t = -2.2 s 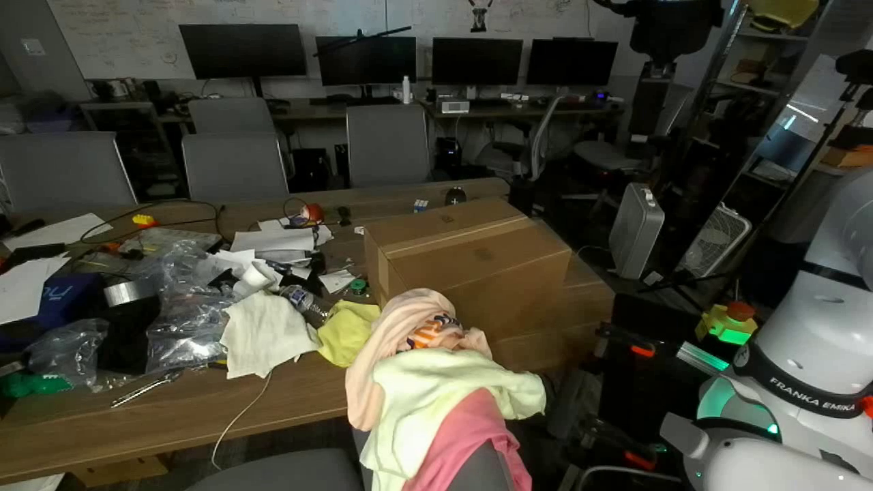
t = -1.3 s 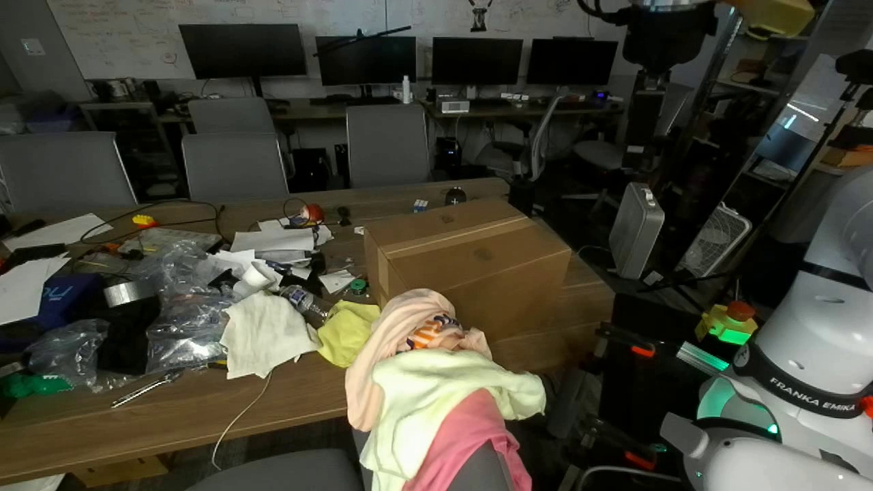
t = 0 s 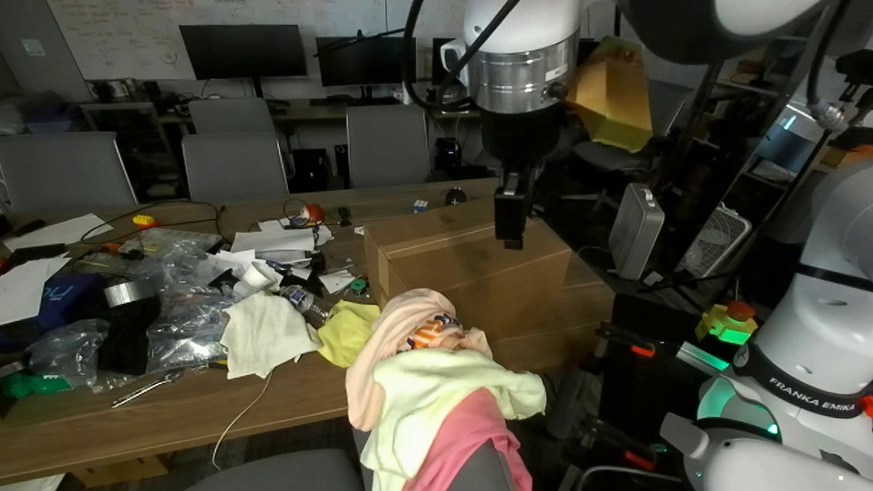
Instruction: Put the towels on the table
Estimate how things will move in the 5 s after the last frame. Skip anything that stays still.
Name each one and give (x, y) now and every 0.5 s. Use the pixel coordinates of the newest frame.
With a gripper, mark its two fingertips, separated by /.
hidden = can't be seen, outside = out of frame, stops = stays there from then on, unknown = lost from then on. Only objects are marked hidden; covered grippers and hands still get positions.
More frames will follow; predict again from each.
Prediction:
gripper: (523, 192)/(514, 242) (488, 194)/(466, 244) (453, 222)/(426, 272) (430, 250)/(403, 299) (431, 263)/(403, 308) (433, 287)/(405, 333) (438, 296)/(411, 341) (435, 305)/(409, 348) (440, 307)/(416, 347) (440, 319)/(426, 342) (435, 322)/(433, 325)

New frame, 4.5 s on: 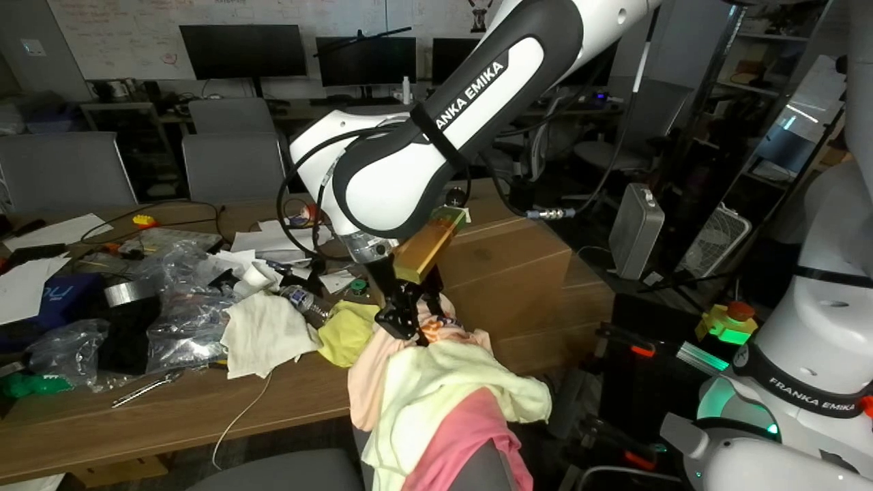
peach printed cloth: (411, 349) (413, 345) (420, 333) (436, 300) (429, 249) (450, 186) (497, 144) (506, 126) (500, 119) (490, 151) (487, 239)
gripper: (440, 318)/(426, 342) (434, 323)/(433, 326) (449, 292)/(448, 295) (456, 250)/(454, 254) (441, 188)/(438, 190) (463, 120)/(460, 123) (514, 82)/(511, 84) (536, 82)/(533, 83) (515, 60)/(512, 61) (522, 56)/(503, 60) (547, 79)/(506, 97)

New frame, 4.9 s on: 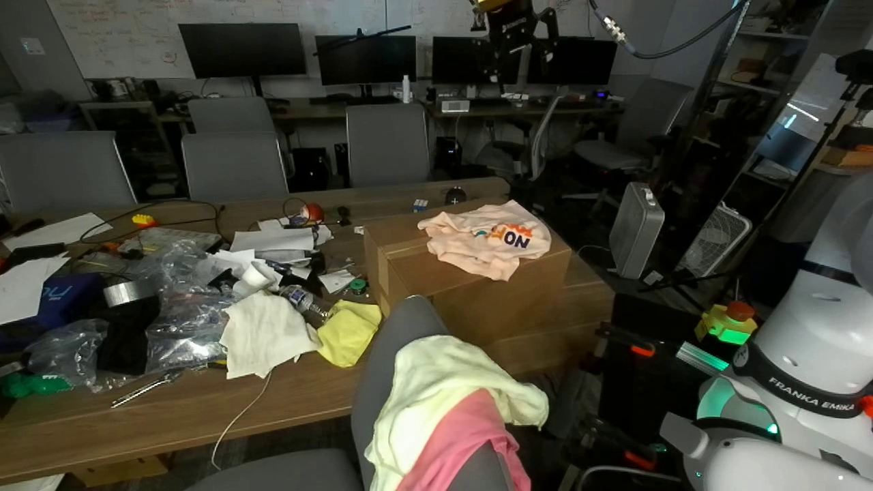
gripper: (544, 76)/(505, 92) (548, 100)/(510, 128) (544, 132)/(517, 177) (522, 177)/(514, 235) (481, 213)/(464, 267) (460, 249)/(438, 300) (464, 298)/(444, 353) (467, 325)/(447, 382) (469, 334)/(451, 392) (464, 334)/(451, 390) (453, 352)/(442, 411)

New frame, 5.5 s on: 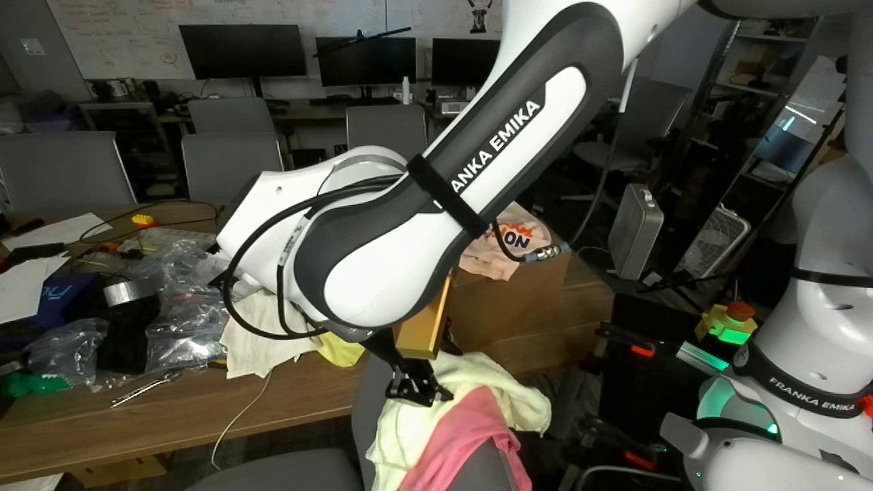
pale green towel: (446, 408) (441, 400) (425, 365) (419, 301) (428, 228) (453, 183) (477, 138) (493, 146) (502, 190) (511, 234) (514, 248)
gripper: (456, 353)/(448, 395) (455, 353)/(453, 361) (438, 312)/(437, 316) (429, 253)/(428, 257) (448, 171)/(446, 174) (495, 110)/(492, 111) (509, 88)/(507, 89) (521, 65)/(514, 66) (555, 87)/(521, 100) (560, 107)/(517, 135) (551, 142)/(519, 186)

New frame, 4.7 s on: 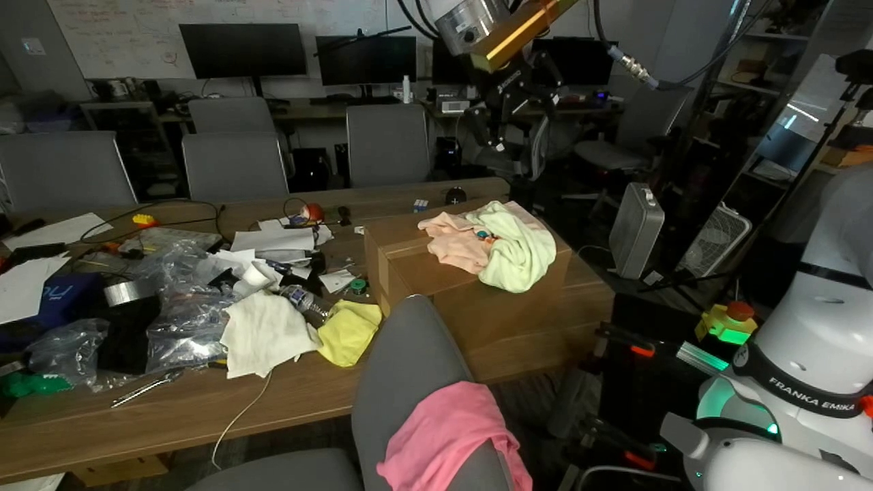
gripper: (554, 121)/(514, 157) (552, 164)/(529, 214) (544, 215)/(544, 273) (513, 258)/(517, 321) (465, 285)/(451, 349) (467, 308)/(452, 374) (481, 338)/(473, 409) (487, 356)/(491, 433) (470, 359)/(474, 435) (458, 349)/(463, 417) (449, 355)/(451, 420)

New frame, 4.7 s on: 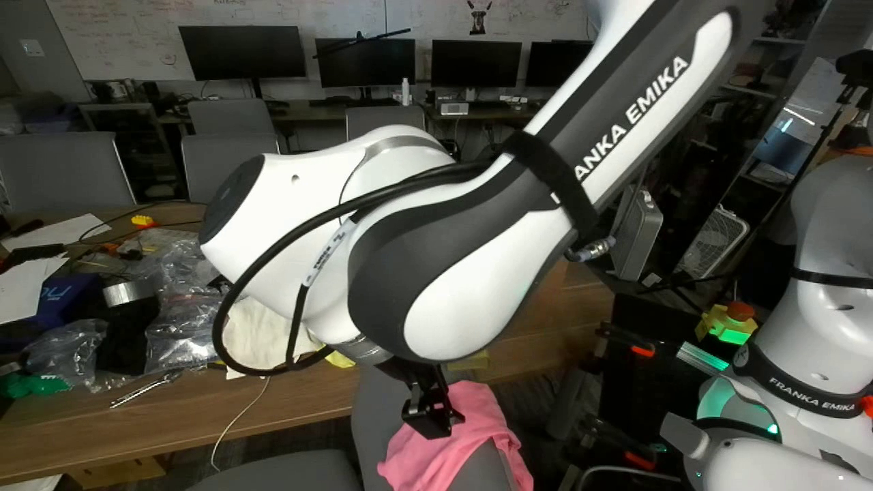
pink cloth: (454, 439) (454, 439) (454, 439) (453, 440) (446, 419) (436, 378) (423, 313) (437, 228) (472, 153) (495, 130) (497, 149)
gripper: (453, 349)/(457, 415) (450, 361)/(450, 427) (458, 371)/(459, 436) (462, 381)/(462, 430) (459, 393)/(459, 406) (437, 354)/(435, 364) (411, 273)/(407, 282) (433, 161)/(427, 168) (482, 105)/(475, 110) (508, 83)/(500, 86) (519, 51)/(510, 52)

